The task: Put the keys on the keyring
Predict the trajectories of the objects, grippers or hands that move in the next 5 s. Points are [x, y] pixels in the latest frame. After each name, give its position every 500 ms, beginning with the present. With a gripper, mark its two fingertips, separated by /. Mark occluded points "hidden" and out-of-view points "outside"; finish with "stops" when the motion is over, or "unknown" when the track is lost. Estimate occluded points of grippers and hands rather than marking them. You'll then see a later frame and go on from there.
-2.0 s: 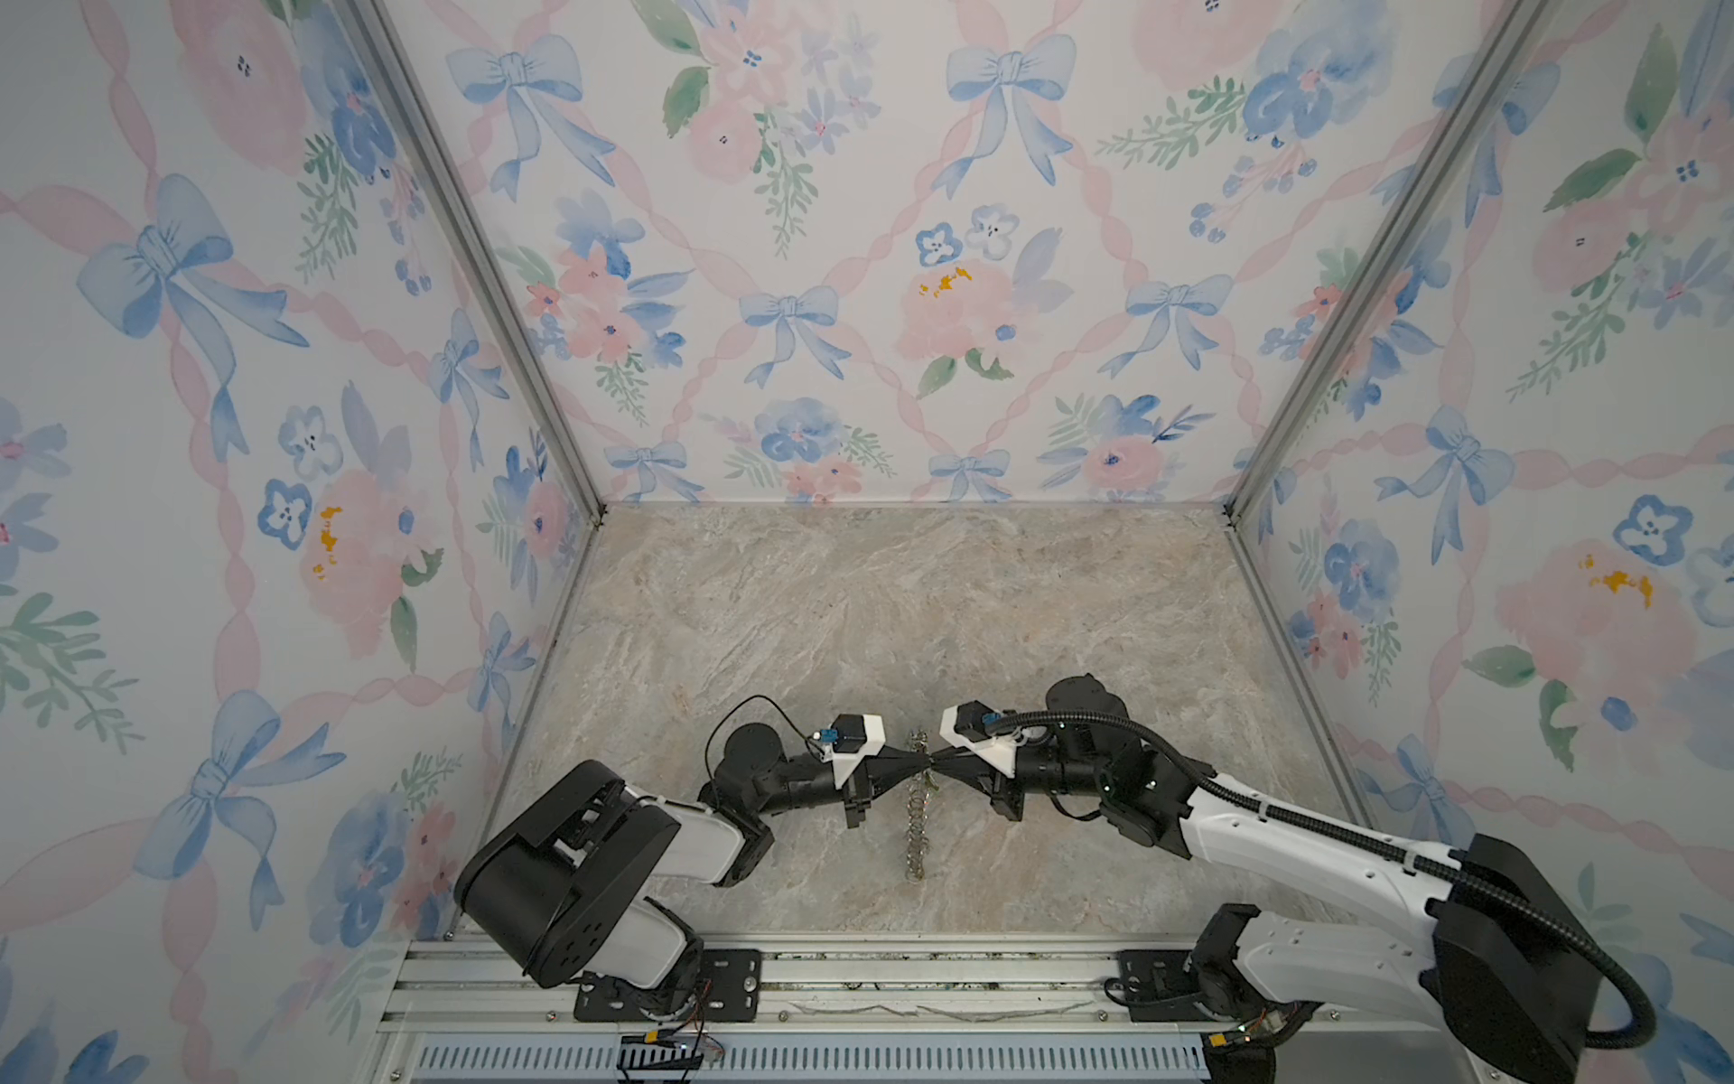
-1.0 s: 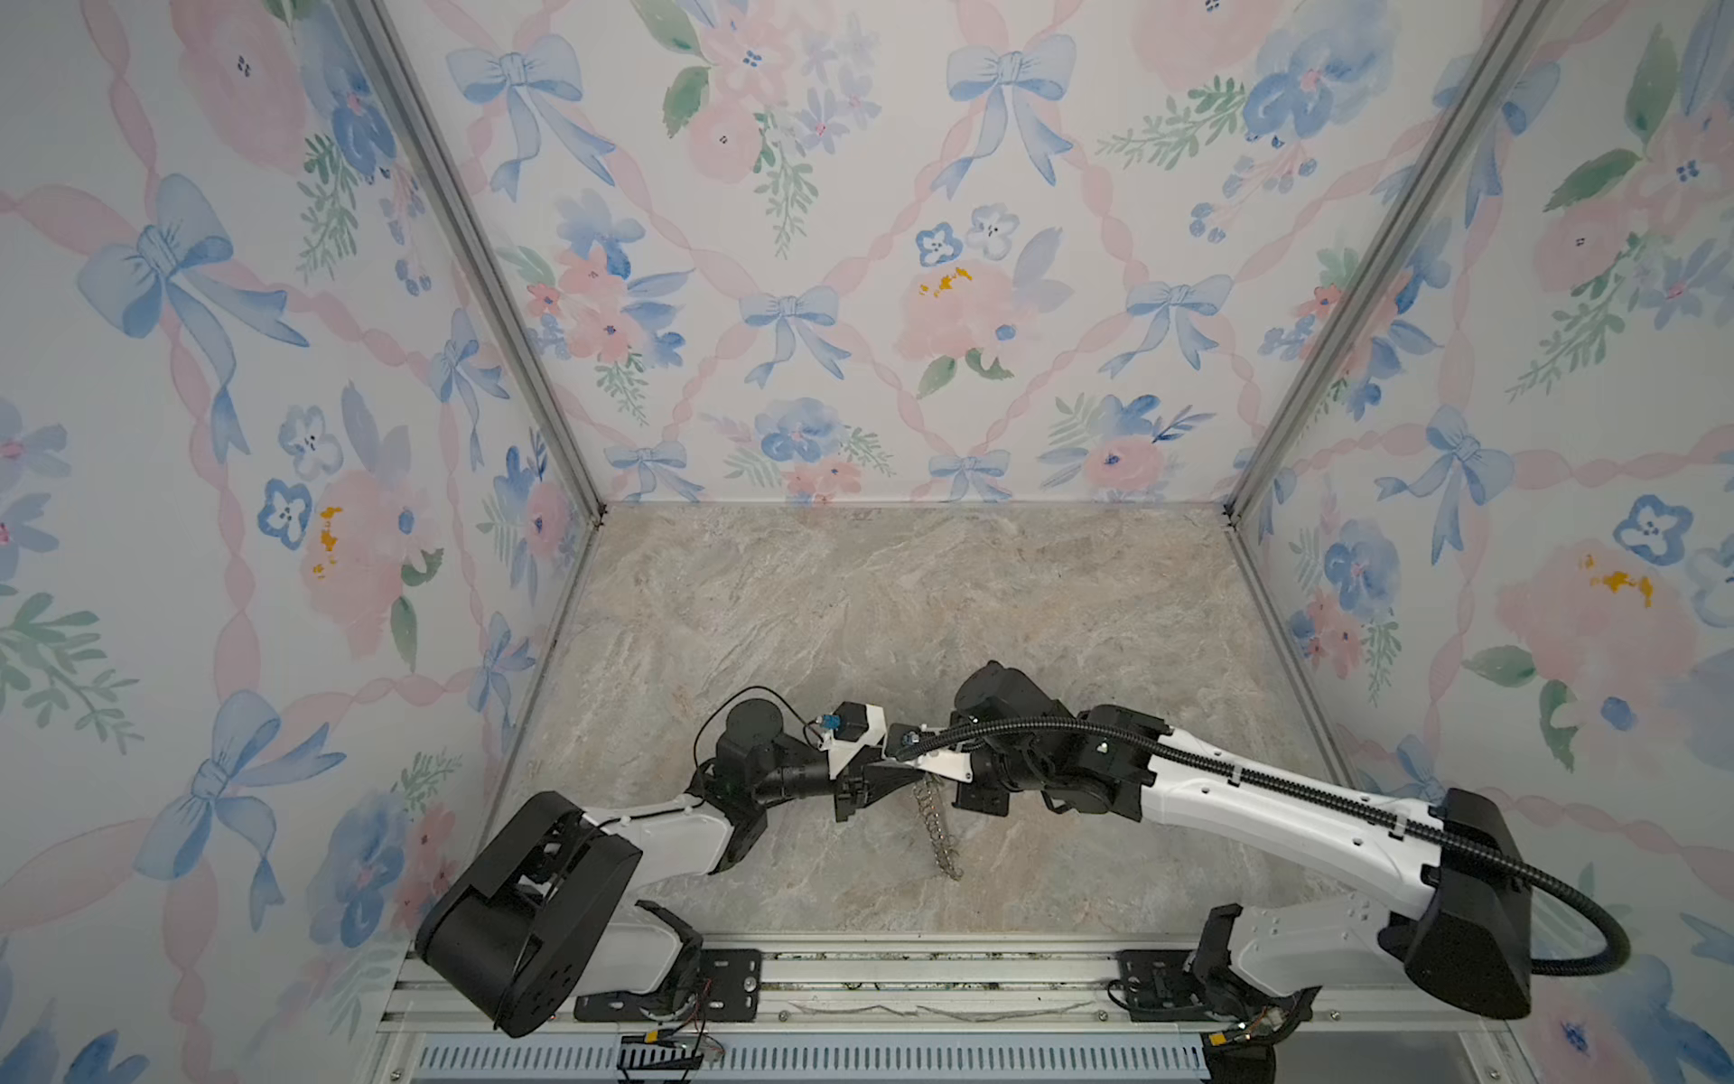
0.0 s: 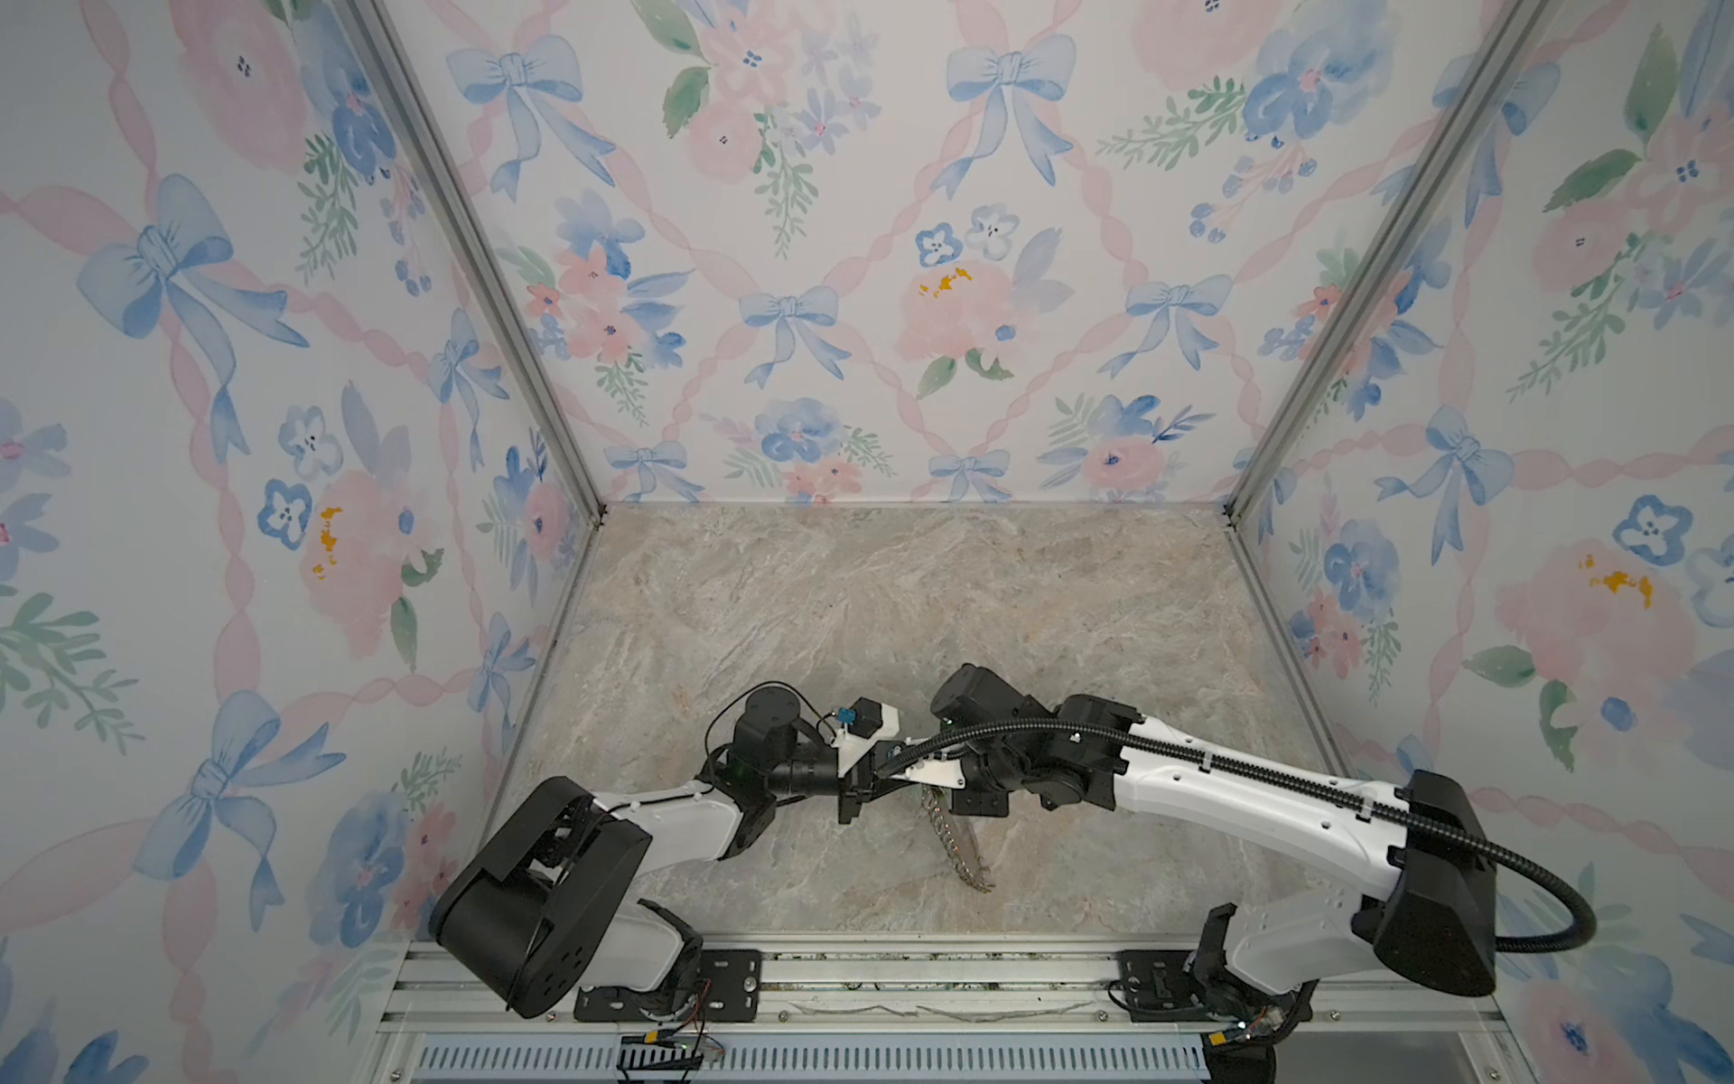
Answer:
metal keyring disc with tagged keys: [951, 824] [944, 824] [939, 814] [930, 808] [925, 812] [919, 813] [918, 814] [916, 816] [926, 811] [925, 794] [931, 770]
robot's left gripper: [926, 773]/[926, 774] [922, 765]/[922, 766] [921, 760]/[922, 761] [928, 762]/[928, 763] [930, 765]/[930, 766] [928, 766]/[928, 767] [928, 765]/[928, 767] [930, 767]/[930, 769] [927, 755]/[927, 757] [916, 734]/[916, 735] [913, 729]/[913, 730]
robot's right gripper: [933, 771]/[933, 771] [943, 758]/[945, 749] [939, 778]/[941, 768] [938, 764]/[939, 758] [933, 769]/[934, 763] [928, 774]/[931, 761] [931, 778]/[934, 766] [923, 784]/[925, 774] [939, 764]/[943, 750] [915, 805]/[924, 782] [920, 776]/[929, 764]

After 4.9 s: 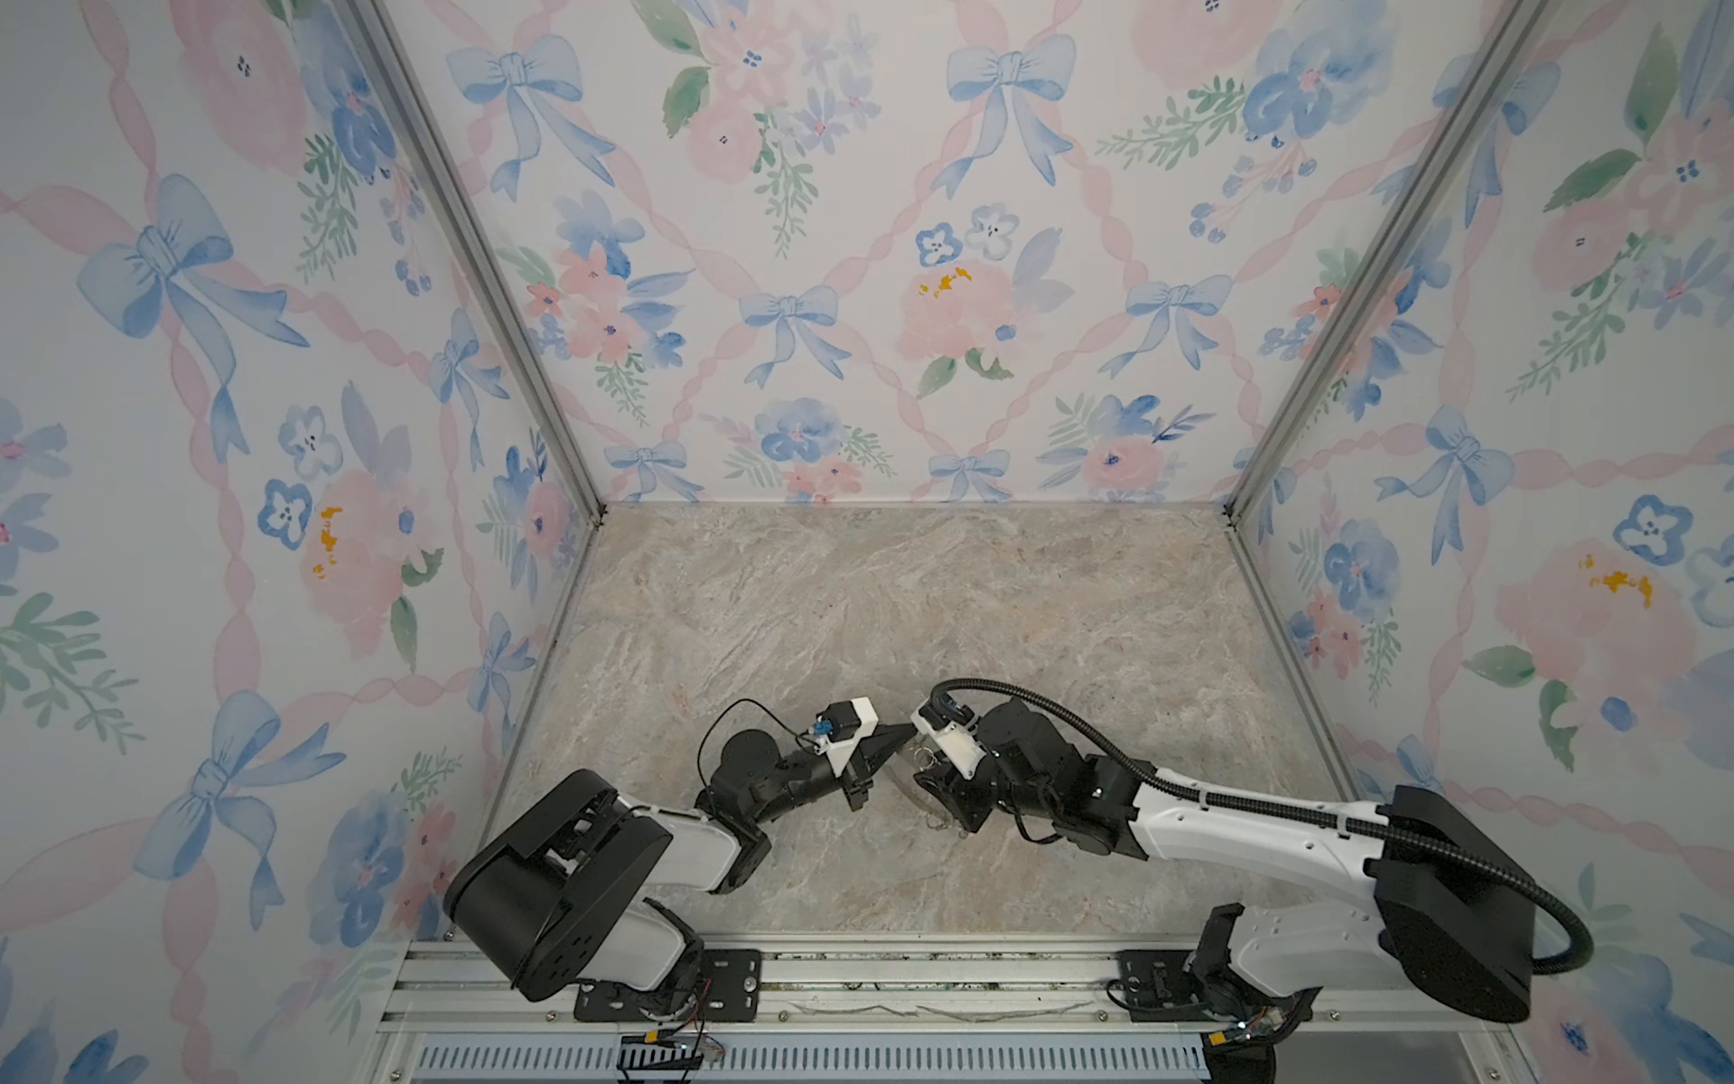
metal keyring disc with tagged keys: [929, 778] [934, 750] [931, 723] [926, 719] [928, 725] [932, 714] hidden hidden hidden [886, 713] [886, 713]
robot's left gripper: [914, 730]/[914, 731] [900, 710]/[911, 728] [873, 687]/[898, 710] [876, 698]/[898, 724] [899, 721]/[902, 725] [903, 725]/[904, 727] [916, 666]/[917, 667] [874, 651]/[874, 652] [832, 605]/[832, 605] [908, 673]/[911, 677] [853, 652]/[905, 694]
robot's right gripper: [916, 779]/[930, 762] [924, 770]/[927, 767] [944, 716]/[947, 714] [935, 720]/[937, 717] [940, 727]/[941, 723] [959, 715]/[971, 699] [1047, 677]/[1076, 669] [1060, 680]/[1092, 673] [1073, 685]/[1110, 679] [1108, 679]/[1150, 681] [1133, 678]/[1187, 684]

